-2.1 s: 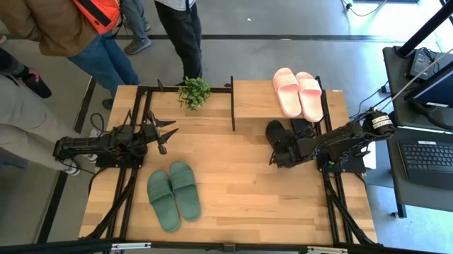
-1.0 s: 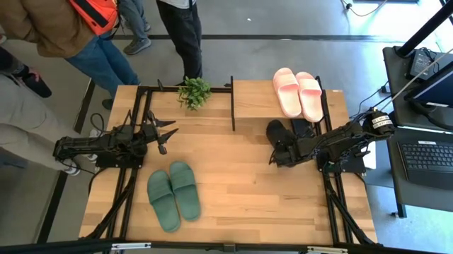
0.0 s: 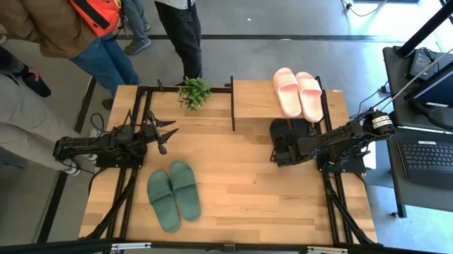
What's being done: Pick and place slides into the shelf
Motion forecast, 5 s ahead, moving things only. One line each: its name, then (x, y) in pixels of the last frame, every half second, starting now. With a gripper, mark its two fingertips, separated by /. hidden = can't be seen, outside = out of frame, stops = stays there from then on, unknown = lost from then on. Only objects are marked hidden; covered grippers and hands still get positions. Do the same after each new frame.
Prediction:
robot's right gripper: (294, 137)/(294, 137) (293, 138)/(294, 138) (290, 139)/(295, 137) (290, 141)/(295, 138) (284, 149)/(288, 145) (289, 168)/(289, 162) (286, 169)/(286, 163) (285, 165)/(285, 160) (286, 166)/(285, 162) (284, 163)/(284, 162) (283, 154)/(283, 153)

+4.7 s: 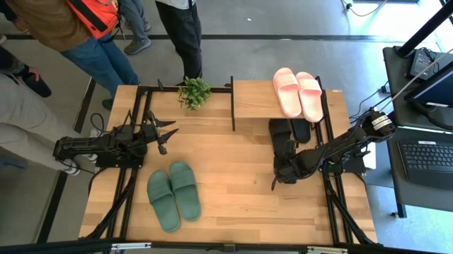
black slide: (282, 138) (282, 133) (282, 129) (282, 124) (282, 120) (283, 116) stops
robot's right gripper: (283, 159)/(283, 158) (284, 150)/(284, 150) (282, 145)/(282, 144) (278, 143)/(278, 143) (280, 137)/(280, 137) (281, 133)/(281, 133) (282, 131)/(282, 131) (285, 136)/(285, 136) stops

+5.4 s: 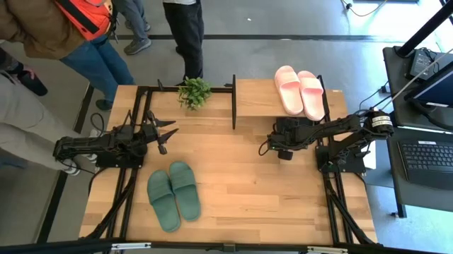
robot's left gripper: (175, 122)/(178, 128) (175, 122)/(178, 128) (175, 122)/(178, 128) (175, 122)/(178, 128) (176, 122)/(178, 129) (179, 132)/(179, 140) (179, 133)/(179, 146) (180, 142)/(177, 155) (185, 150)/(184, 164) (190, 170)/(190, 183) (186, 178)/(187, 191)
robot's right gripper: (284, 139)/(285, 133) (283, 139)/(284, 134) (283, 141)/(284, 135) (267, 152)/(268, 146) (247, 161)/(248, 154) (241, 164)/(242, 157) (241, 161)/(242, 155) (241, 161)/(243, 155) (241, 155)/(243, 149) stops

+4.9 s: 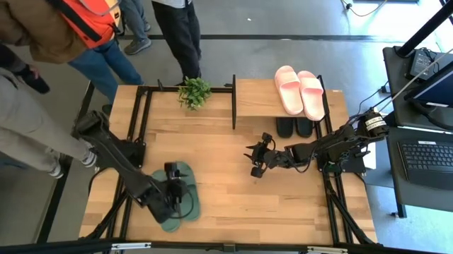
green slide: (185, 190) (185, 190) (184, 189) (183, 188) (187, 186) (208, 176) (229, 166) (238, 162) (240, 163) stops
robot's left gripper: (188, 176)/(189, 190) (181, 174)/(183, 186) (180, 174)/(181, 182) (180, 177)/(180, 178) (182, 171)/(182, 172) (196, 158)/(196, 158) (232, 151)/(232, 151) (243, 148)/(243, 148) (244, 149)/(244, 150) (245, 151)/(245, 155) (244, 152)/(243, 159)
robot's right gripper: (244, 154)/(246, 148) (244, 154)/(246, 148) (244, 154)/(246, 148) (244, 154)/(246, 148) (244, 154)/(246, 148) (258, 157)/(260, 150) (269, 157)/(271, 151) (274, 158)/(277, 153) stops

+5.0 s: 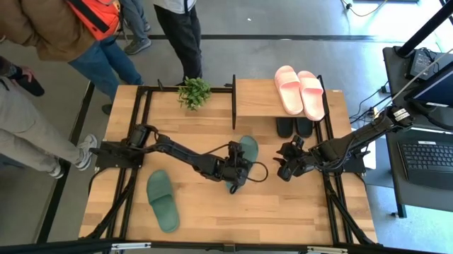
robot's left gripper: (244, 152)/(243, 159) (232, 155)/(231, 164) (209, 145)/(209, 155) (192, 145)/(192, 155) (186, 143)/(186, 153) (182, 140)/(183, 150) stops
robot's right gripper: (274, 158)/(276, 153) (272, 159)/(274, 153) (269, 159)/(271, 154) (266, 160)/(268, 154) (264, 160)/(266, 154) (262, 162)/(265, 153) (257, 156)/(261, 140) (246, 161)/(250, 145) (241, 166)/(246, 153) (244, 158)/(249, 147) (247, 153)/(249, 150)

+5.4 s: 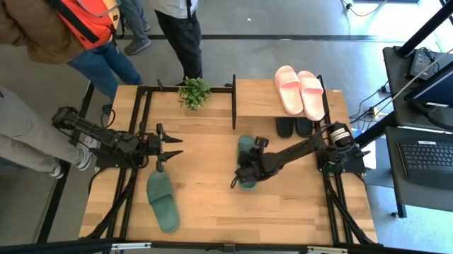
green slide: (247, 162) (260, 153) (268, 150) (266, 146) (265, 141) (265, 139) (265, 140) (264, 142) stops
robot's right gripper: (250, 151)/(250, 150) (264, 139)/(265, 138) (271, 139)/(271, 139) (268, 132)/(268, 132) (267, 130)/(268, 129) (267, 130)/(268, 128) (266, 134)/(267, 129) (267, 137)/(268, 131) (265, 141)/(267, 132) (265, 142)/(268, 132) (264, 167)/(266, 156)

